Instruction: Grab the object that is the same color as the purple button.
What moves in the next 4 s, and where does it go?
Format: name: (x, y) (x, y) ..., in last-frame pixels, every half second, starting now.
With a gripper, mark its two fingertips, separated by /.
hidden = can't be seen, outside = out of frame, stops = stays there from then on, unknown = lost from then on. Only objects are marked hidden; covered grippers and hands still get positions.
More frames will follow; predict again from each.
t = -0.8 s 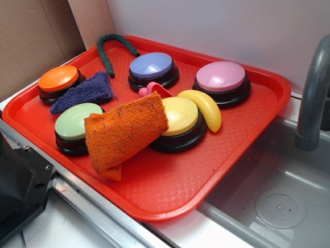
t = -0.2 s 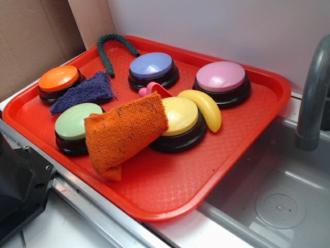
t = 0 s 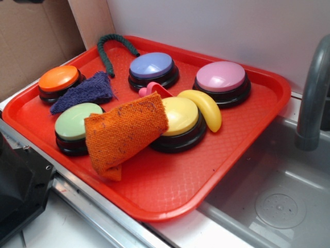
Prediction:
dark purple cloth: (85, 93) (85, 93) (85, 93) (85, 93) (85, 93) (86, 94) (86, 94) (84, 78) (84, 69)
robot's right gripper: (2, 0)/(34, 1) (14, 44)/(51, 35) (25, 73)/(62, 61) (48, 94)/(82, 83) (59, 109)/(92, 98) (65, 107)/(91, 100) (73, 104)/(86, 100) (74, 97)/(84, 95) (63, 47)/(73, 46)

